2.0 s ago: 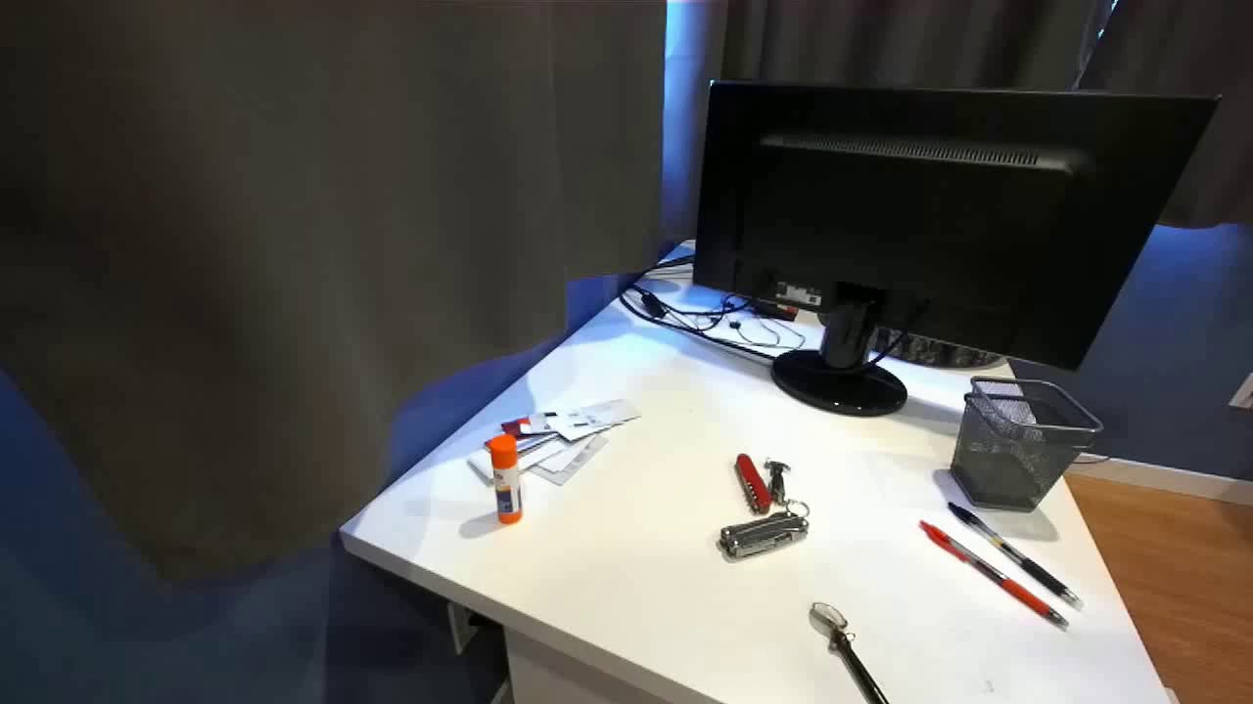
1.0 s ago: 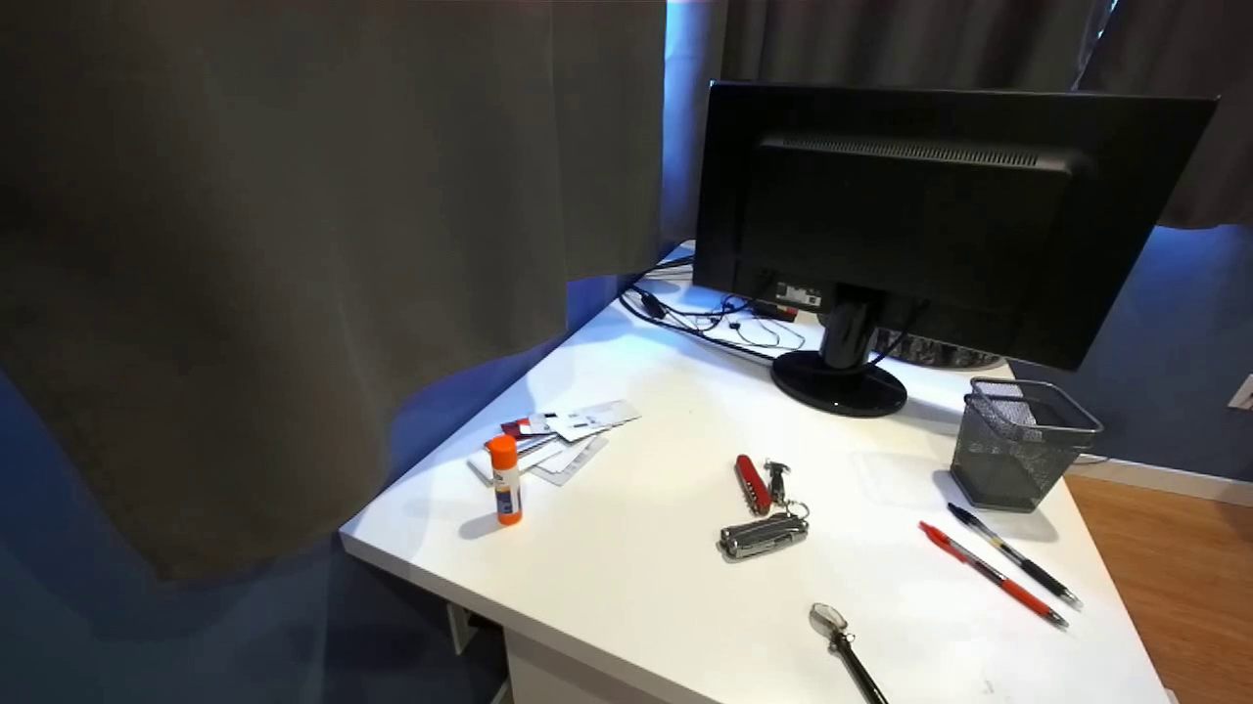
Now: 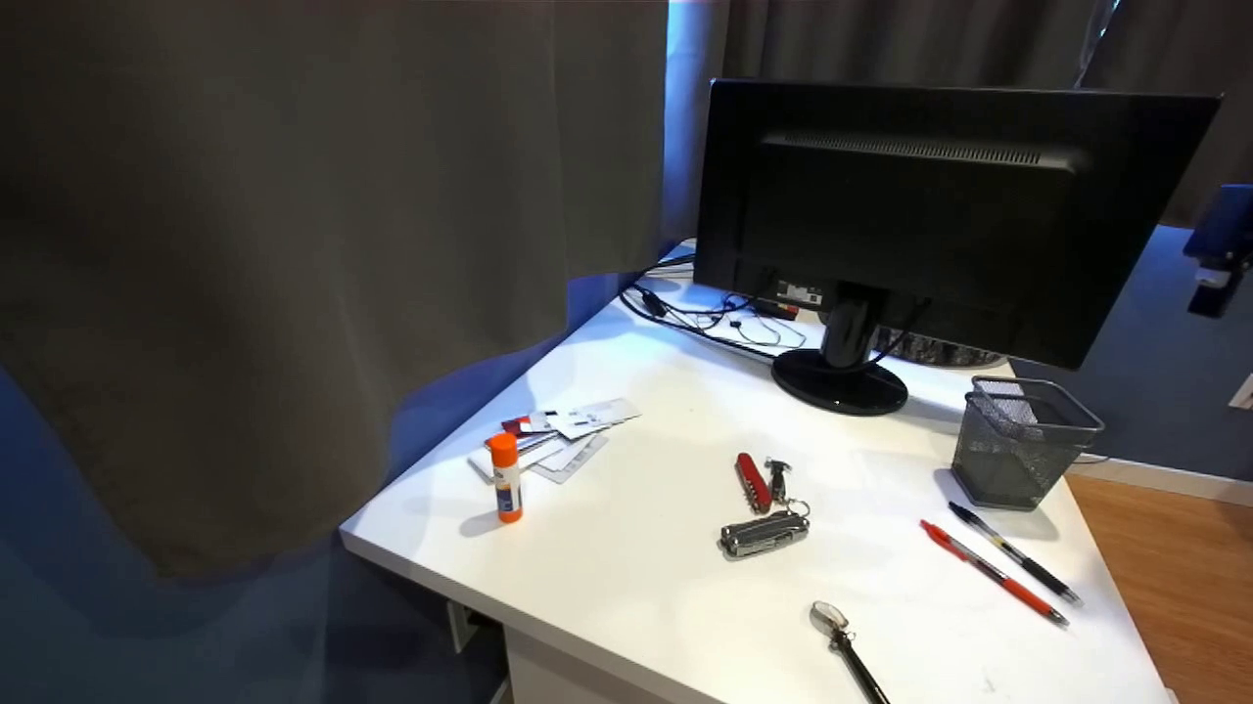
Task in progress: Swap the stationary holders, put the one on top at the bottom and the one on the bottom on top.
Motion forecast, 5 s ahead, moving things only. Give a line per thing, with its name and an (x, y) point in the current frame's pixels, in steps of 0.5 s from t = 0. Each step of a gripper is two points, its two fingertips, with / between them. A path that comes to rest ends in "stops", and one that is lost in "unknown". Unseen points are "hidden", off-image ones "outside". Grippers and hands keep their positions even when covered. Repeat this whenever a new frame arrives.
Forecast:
gripper: outside/(1207, 319) outside/(1193, 317) outside/(1181, 328) (1159, 368)/(1085, 361) (1103, 401)/(1034, 394) (1077, 411)/(1025, 406) (1051, 409)/(1035, 407) (1038, 404)/(1034, 404) stops

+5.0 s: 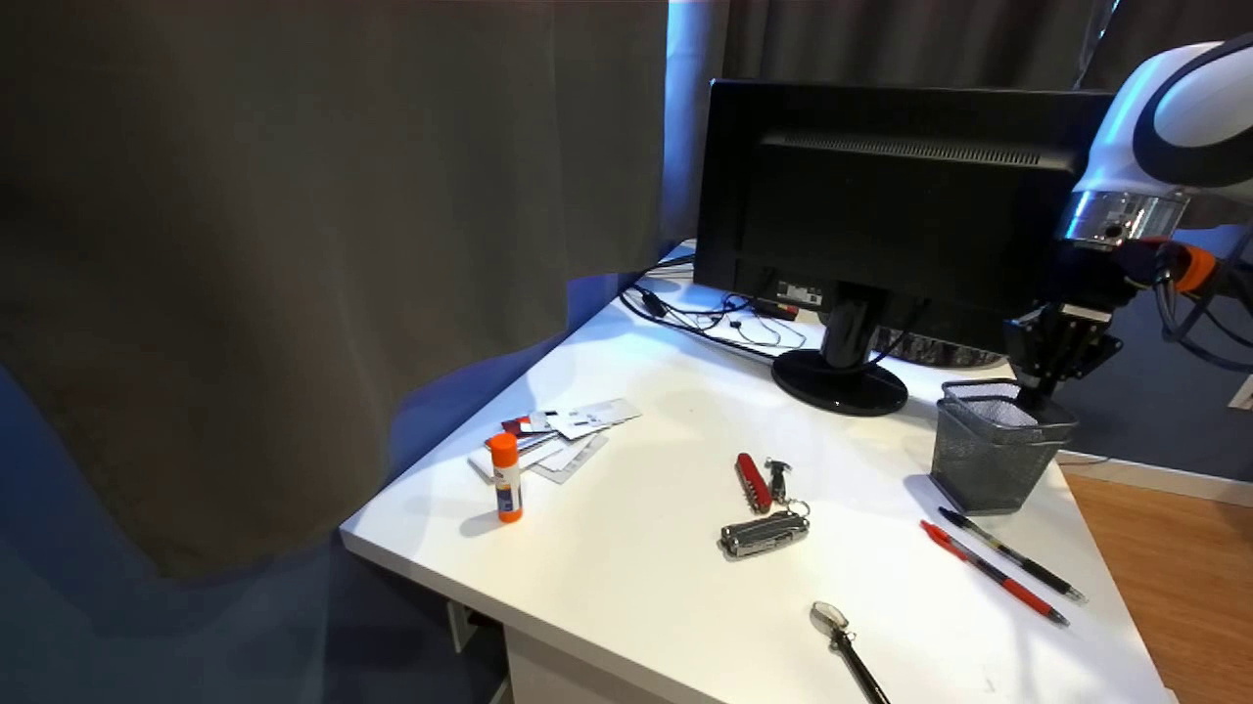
black mesh stationery holder: (997, 444) (994, 426) (991, 408) (989, 388) (987, 344) (981, 306) (930, 354) (878, 402) (865, 412) (859, 420) (856, 424)
gripper: (1029, 409)/(1025, 408) (1028, 403)/(1023, 402) (1024, 390)/(1020, 389) (1028, 356)/(1023, 355) (1046, 307)/(1041, 306) (1027, 273)/(1023, 270) (961, 327)/(957, 325) (916, 372)/(911, 370) (899, 381)/(895, 380) (890, 387)/(886, 386) (899, 379)/(868, 370)

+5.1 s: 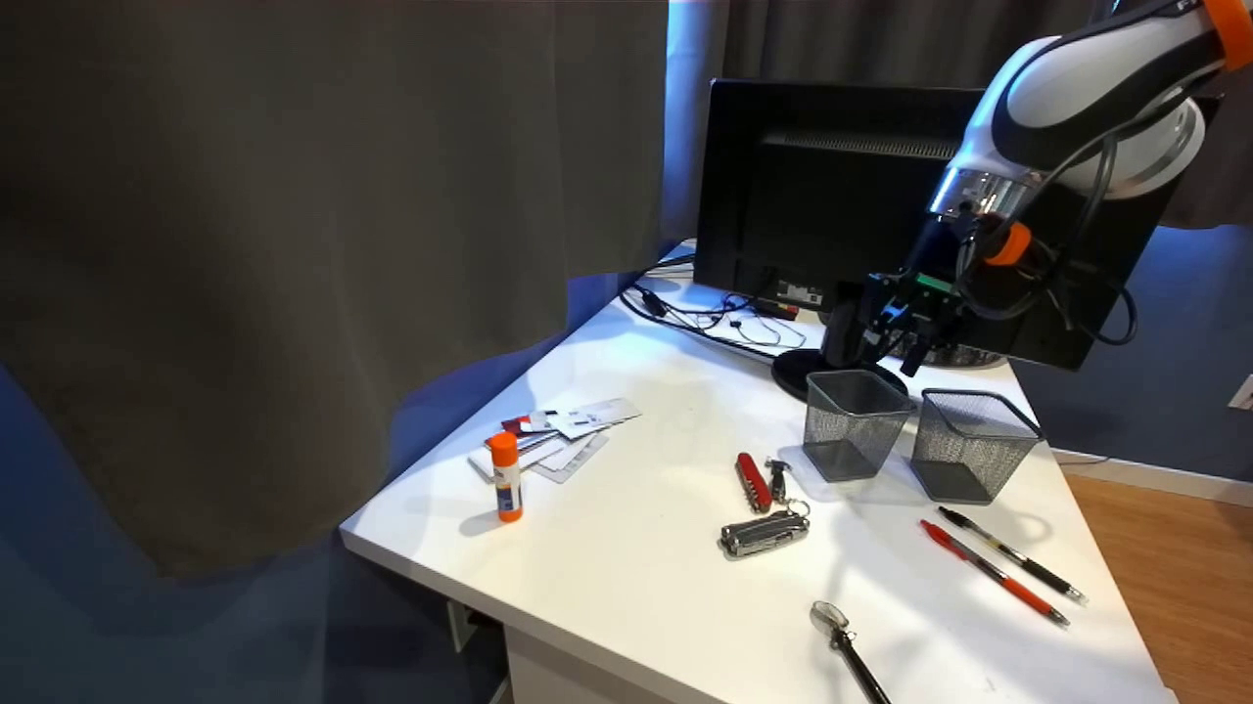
black mesh stationery holder: (971, 446) (971, 446) (971, 446) (971, 446) (971, 446) (982, 444) (992, 413) (995, 358) (966, 322) (919, 335) (871, 348)
gripper: (902, 374)/(867, 363) (984, 346)/(914, 331) (1055, 392)/(977, 384) (1080, 425)/(1004, 421) (1060, 434)/(1004, 430) (1040, 437)/(1025, 436) (1036, 412)/(1031, 412) (1048, 343)/(1042, 343) (1007, 285)/(1003, 285) (945, 312)/(941, 312) (910, 324)/(906, 323)

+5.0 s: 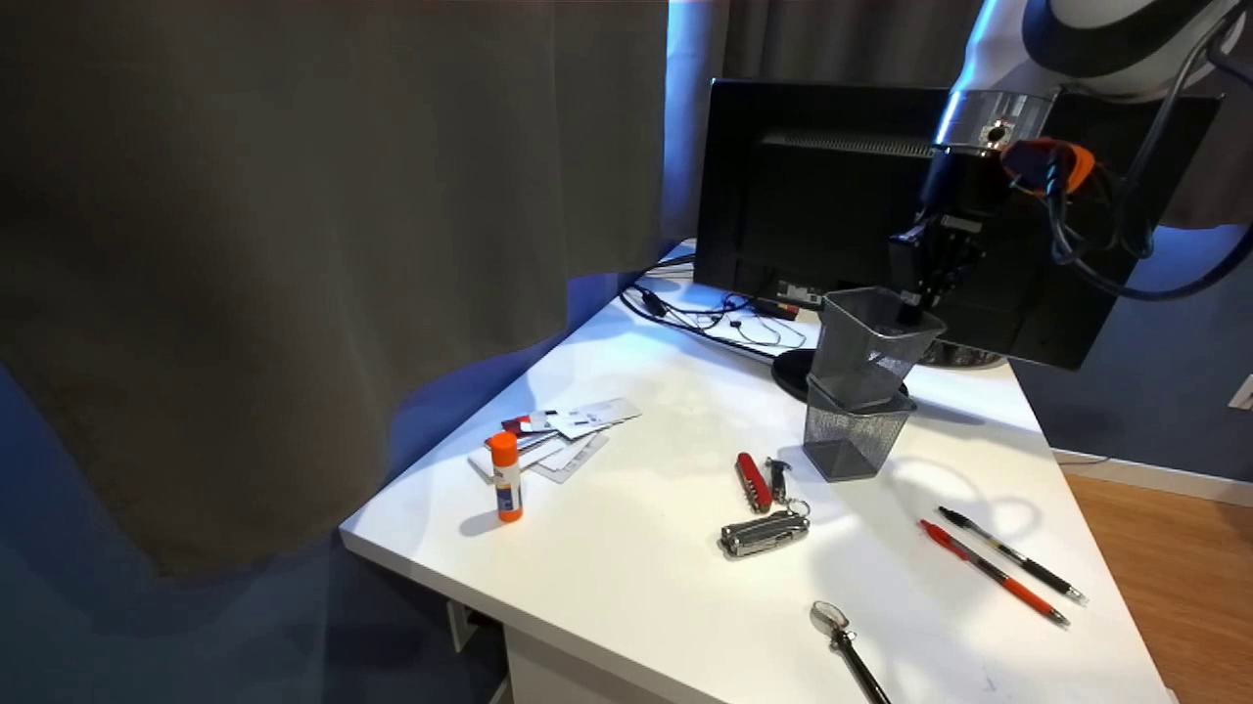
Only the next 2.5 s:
black mesh stationery holder: (871, 348) (873, 354) (859, 409) stops
gripper: (910, 324)/(906, 323) (912, 329)/(908, 329) (923, 334)/(905, 333) (935, 307)/(889, 303) (950, 261)/(892, 249) unknown

